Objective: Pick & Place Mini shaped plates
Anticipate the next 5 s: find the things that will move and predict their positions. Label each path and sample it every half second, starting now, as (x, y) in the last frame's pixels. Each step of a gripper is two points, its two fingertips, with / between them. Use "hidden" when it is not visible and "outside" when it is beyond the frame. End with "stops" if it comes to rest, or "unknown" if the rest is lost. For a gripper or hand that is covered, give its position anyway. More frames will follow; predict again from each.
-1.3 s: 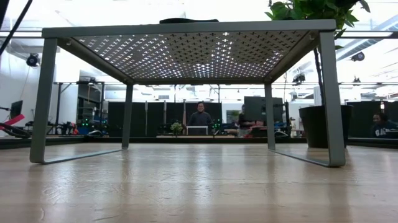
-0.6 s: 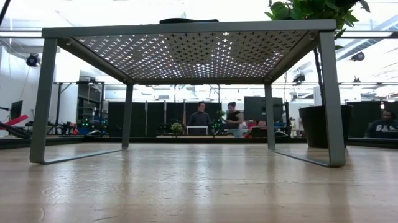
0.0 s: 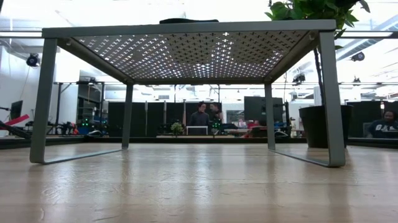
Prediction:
left gripper: outside outside (66, 23)/(75, 7) (63, 29)/(72, 16) (57, 34)/(66, 22) (55, 44)/(64, 31) (57, 59)/(65, 46) (59, 68)/(66, 55) stops
right gripper: outside outside outside (330, 27)/(323, 11) (338, 40)/(334, 23) (345, 55)/(341, 36) (346, 68)/(341, 48) (346, 77)/(341, 56) (347, 83)/(340, 61) stops

